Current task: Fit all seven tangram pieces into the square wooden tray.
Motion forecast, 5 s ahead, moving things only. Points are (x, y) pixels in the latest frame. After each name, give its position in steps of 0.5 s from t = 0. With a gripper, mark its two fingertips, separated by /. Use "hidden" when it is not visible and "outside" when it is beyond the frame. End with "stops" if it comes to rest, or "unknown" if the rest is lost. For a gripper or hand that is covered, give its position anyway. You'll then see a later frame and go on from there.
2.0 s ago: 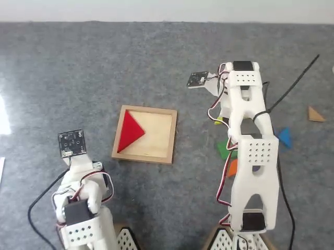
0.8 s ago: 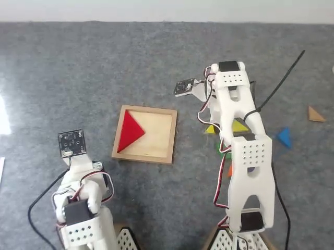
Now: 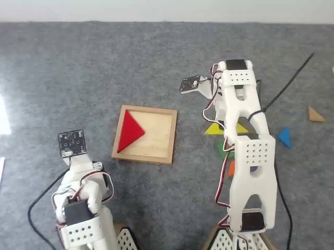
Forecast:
yellow large triangle: (226, 126) (219, 134) (211, 146) (208, 149) (209, 148) (209, 149) (208, 155) (207, 163) (207, 162) (209, 161) (213, 153)
green square: (228, 149) (229, 153) (231, 157) (231, 158) (231, 158) (231, 159) (232, 164) (232, 166) stops
orange parallelogram: (239, 166) (239, 168) (239, 172) (239, 173) hidden hidden (239, 178) (240, 180) (240, 181) hidden hidden
right gripper: (226, 127)/(226, 112) (221, 132)/(221, 119) (217, 143)/(214, 130) (215, 150)/(211, 136) (211, 153)/(206, 137) (208, 156)/(203, 138) (208, 155)/(203, 140) (210, 156)/(205, 145) (212, 159)/(207, 147) (207, 172)/(203, 160) (208, 162)/(209, 151)

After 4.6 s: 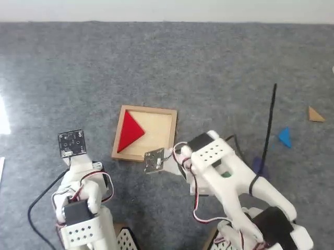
yellow large triangle: (210, 160) (213, 152) (213, 141) (209, 133) (210, 133) (209, 132) (206, 128) (206, 127) stops
right gripper: (206, 176)/(201, 163) (208, 159)/(211, 148) (209, 145)/(216, 134) (207, 139)/(217, 125) (209, 139)/(216, 123) (209, 140)/(214, 122) (207, 136)/(210, 118) (206, 134)/(209, 116) (204, 132)/(208, 115) stops

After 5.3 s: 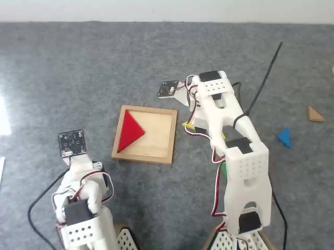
yellow large triangle: (206, 124) (205, 122) (198, 119) (171, 119) (151, 117) (148, 116) (151, 123) (151, 129) stops
right gripper: (202, 130)/(207, 114) (201, 127)/(206, 111) (193, 124)/(200, 109) (164, 121)/(174, 108) (143, 116)/(158, 110) (139, 112)/(157, 114) (141, 118)/(158, 116) (144, 126)/(158, 114) (149, 134)/(160, 121) stops

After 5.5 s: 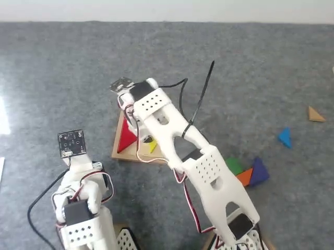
yellow large triangle: (151, 131) (149, 131) (152, 130) (151, 129) (151, 129) (150, 130) (150, 130) (149, 132) (144, 127) stops
red large triangle: (129, 132) (129, 132) (129, 132) (129, 133) (129, 133) (129, 133) (129, 133) (128, 140) stops
right gripper: (148, 137)/(159, 123) (142, 140)/(154, 125) (147, 139)/(160, 124) (148, 142)/(158, 125) (148, 141)/(158, 123) (148, 140)/(157, 122) (149, 141)/(157, 123) (150, 140)/(161, 122) (148, 136)/(159, 119) (141, 133)/(154, 117) (142, 133)/(154, 117)

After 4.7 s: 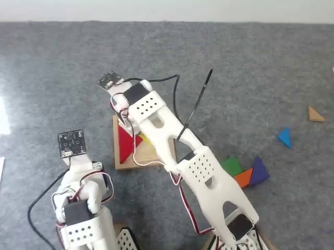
yellow large triangle: (143, 127) (146, 129) (153, 132) (152, 132) (148, 129) (148, 129) (148, 129) (149, 129) (150, 131) (153, 137) (155, 140)
right gripper: (139, 132)/(151, 116) (145, 134)/(157, 118) (151, 136)/(163, 119) (150, 140)/(161, 122) (146, 147)/(154, 126) (149, 148)/(156, 126) (149, 147)/(156, 126) (147, 147)/(157, 127) (147, 146)/(158, 127) (148, 144)/(159, 125) (149, 146)/(162, 128)

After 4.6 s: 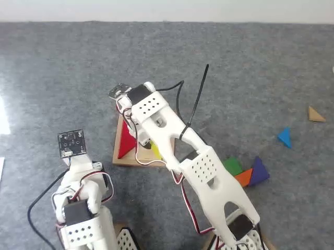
right gripper: (148, 144)/(160, 125) (149, 147)/(163, 129) (150, 150)/(166, 134) (151, 153)/(167, 135) (149, 149)/(166, 132) (147, 144)/(165, 128) (146, 142)/(164, 127) (144, 144)/(162, 128) (143, 145)/(161, 129) (141, 144)/(159, 128) (139, 144)/(157, 128)

